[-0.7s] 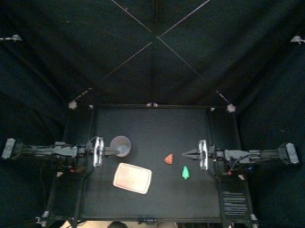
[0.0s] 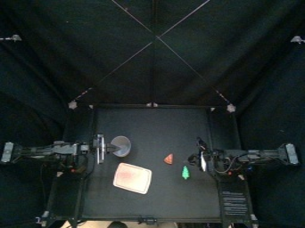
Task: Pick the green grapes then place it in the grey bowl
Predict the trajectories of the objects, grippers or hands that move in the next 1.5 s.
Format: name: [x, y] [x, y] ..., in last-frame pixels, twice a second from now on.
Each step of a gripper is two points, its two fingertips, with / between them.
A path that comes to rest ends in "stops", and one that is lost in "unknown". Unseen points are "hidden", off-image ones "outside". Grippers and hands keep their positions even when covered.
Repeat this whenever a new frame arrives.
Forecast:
right gripper: [188, 161]/[188, 159] [193, 171]/[190, 166] [190, 172]/[186, 168] [188, 173]/[183, 168]

